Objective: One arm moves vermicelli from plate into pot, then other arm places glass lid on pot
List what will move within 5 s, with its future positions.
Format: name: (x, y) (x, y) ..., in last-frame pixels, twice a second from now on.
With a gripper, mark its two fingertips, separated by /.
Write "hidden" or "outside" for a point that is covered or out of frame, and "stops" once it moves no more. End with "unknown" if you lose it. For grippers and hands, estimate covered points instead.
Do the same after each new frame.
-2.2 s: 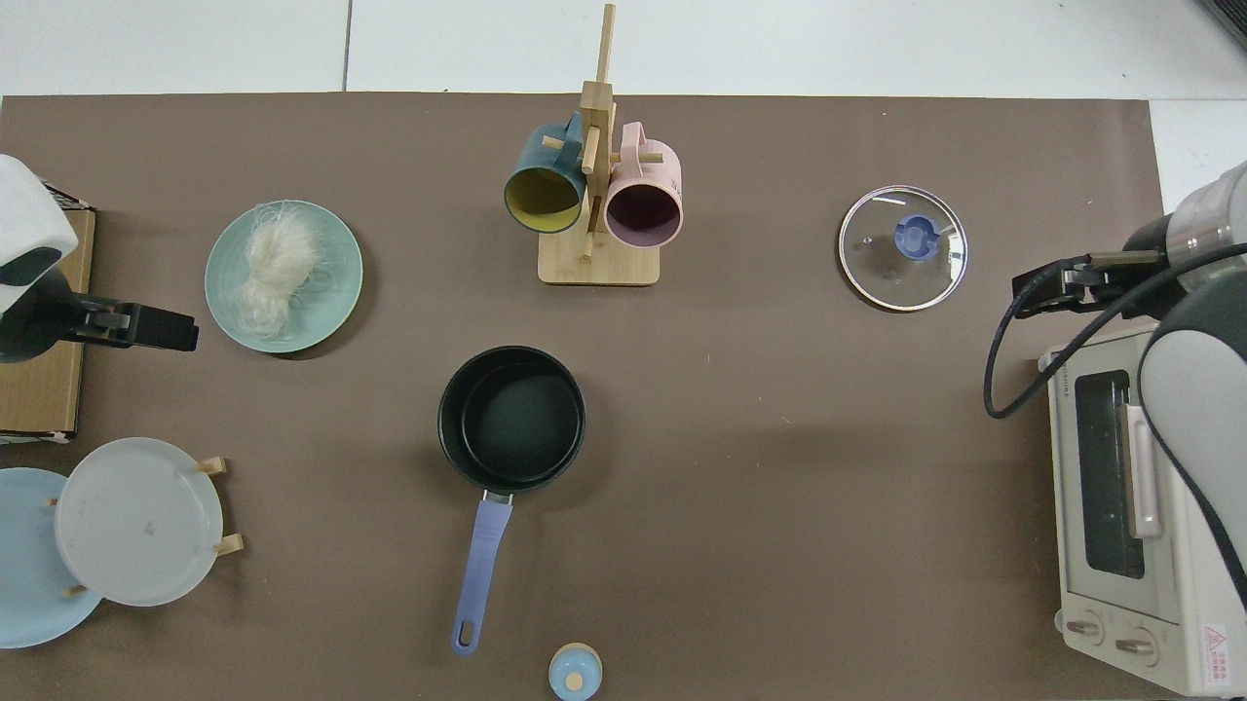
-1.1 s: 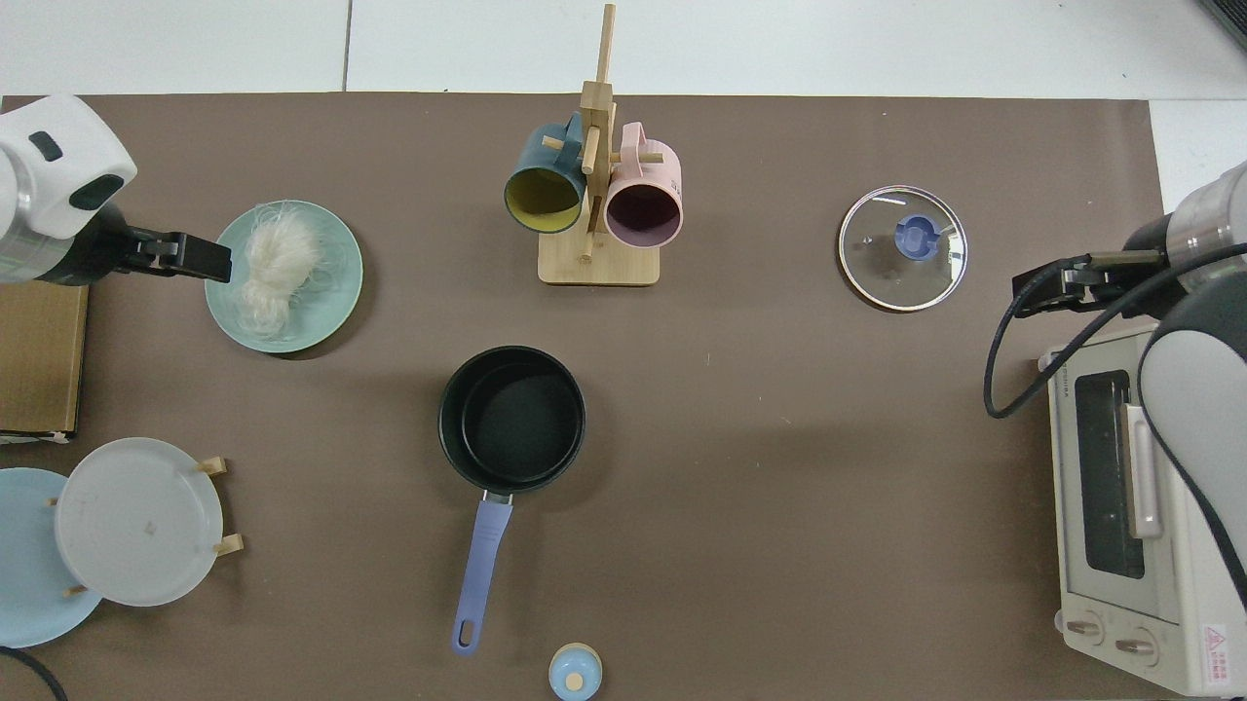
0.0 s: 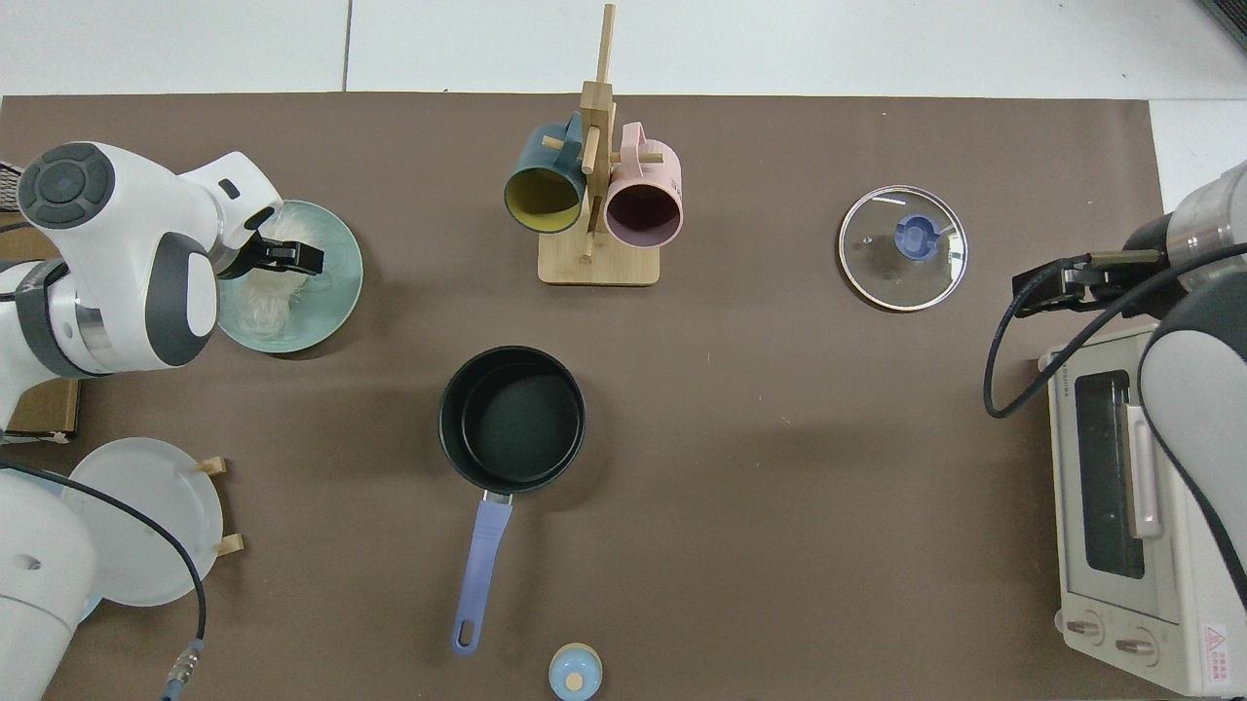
white vermicelli bundle: (279, 271) (279, 271) (272, 262) (234, 229) (234, 278) (313, 363) (421, 414) (499, 425) (510, 421) stops
robot's left gripper: (312, 268)/(242, 262) (314, 281)/(265, 275) (297, 274)/(279, 272) (264, 233)/(244, 230) (263, 278)/(240, 274) (327, 375)/(305, 372) (452, 405)/(429, 404) (506, 408)/(485, 408) (523, 420)/(503, 419) (538, 415)/(478, 412) (498, 362)/(411, 363)
robot's right gripper: (1126, 308)/(1025, 307) (1126, 306)/(1025, 305) (1126, 304)/(1025, 304) (1126, 304)/(1025, 304) (1126, 299)/(1025, 298) (1126, 298)/(1025, 297) (1118, 270)/(1019, 270) (1043, 196)/(959, 195) (968, 181)/(897, 181) (932, 211)/(865, 214) (942, 223)/(875, 224)

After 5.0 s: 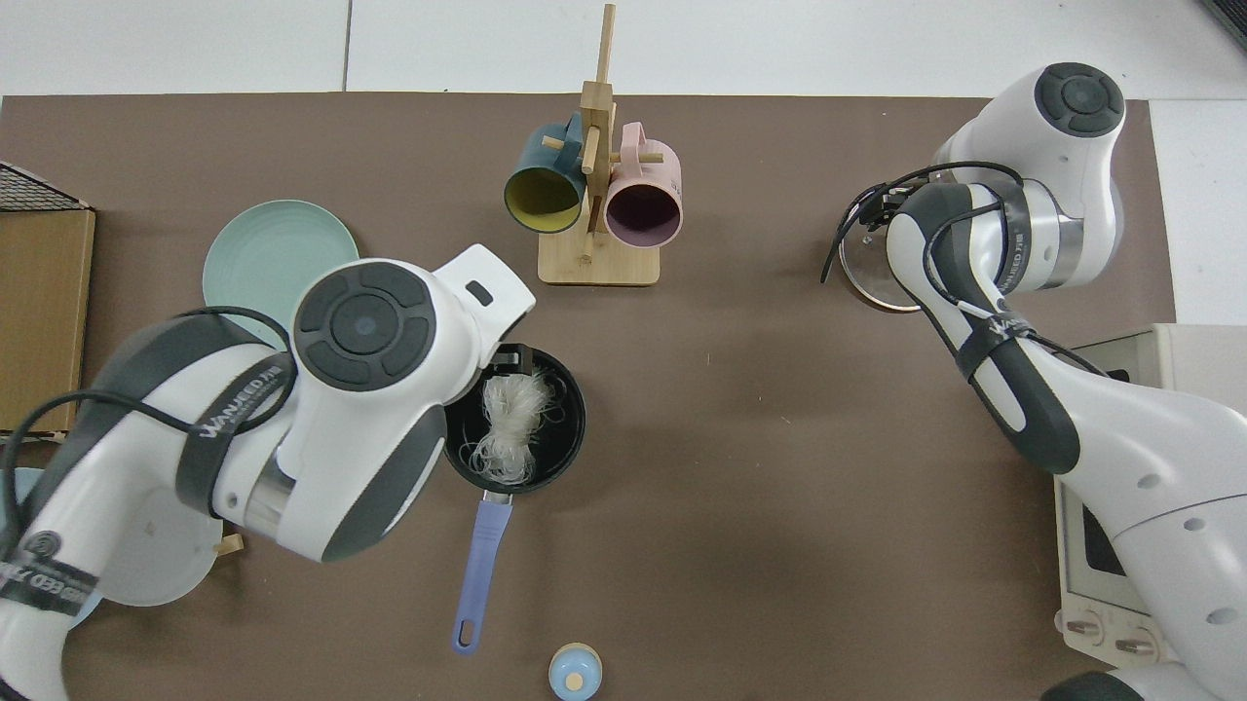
glass lid with blue knob: (902, 247) (898, 247) (905, 246) (903, 250) (785, 313) (628, 383) hidden hidden (523, 419) stops
robot's left gripper: (504, 368)/(418, 368) (275, 315)/(187, 301) (182, 326)/(81, 315) (171, 332)/(62, 327) (188, 331)/(82, 329) stops
robot's right gripper: (942, 222)/(875, 224) (934, 235)/(880, 236) (923, 236)/(894, 236) (933, 234)/(901, 235) (811, 300)/(776, 297) (666, 369)/(630, 364) (584, 388)/(549, 384) (556, 401)/(523, 397) (539, 403)/(506, 399) stops

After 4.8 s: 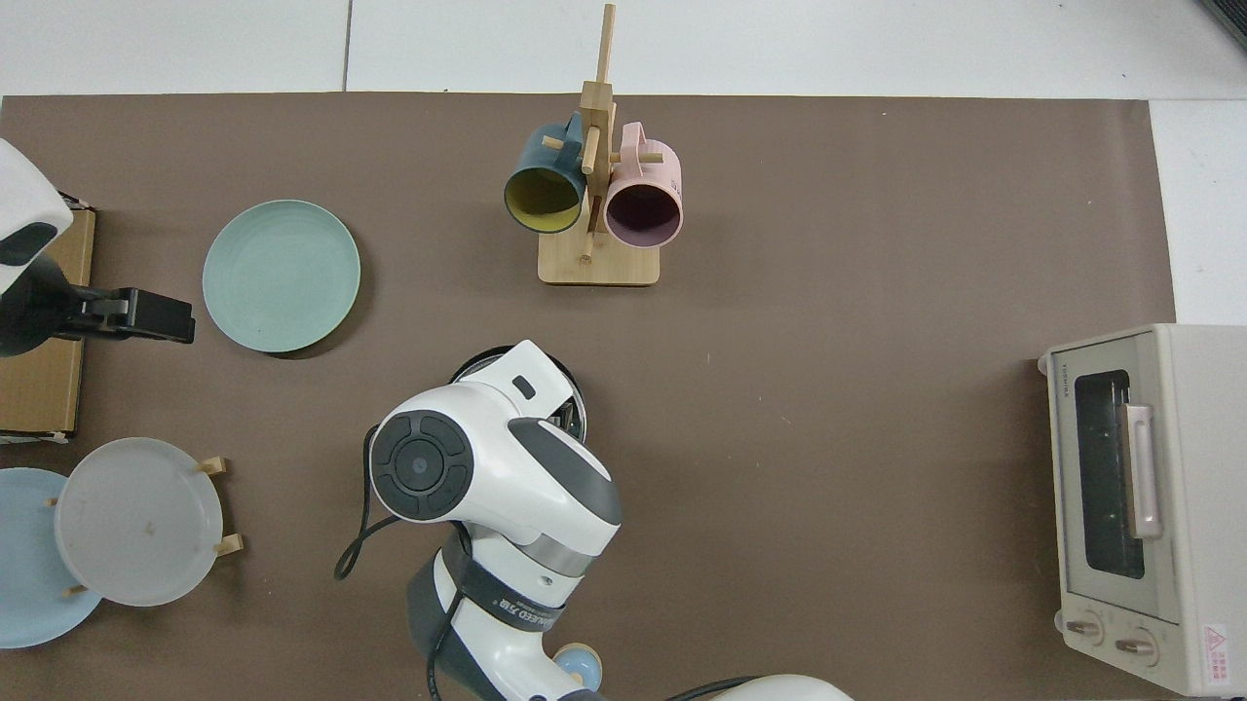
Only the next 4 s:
robot's right gripper: (530, 407)/(499, 404) (531, 404)/(500, 402) (531, 398)/(500, 396) (563, 375)/(489, 367) (672, 323)/(584, 305) (940, 270)/(838, 253) (1071, 293)/(969, 276) (1075, 315)/(975, 299) (1074, 317)/(975, 300)

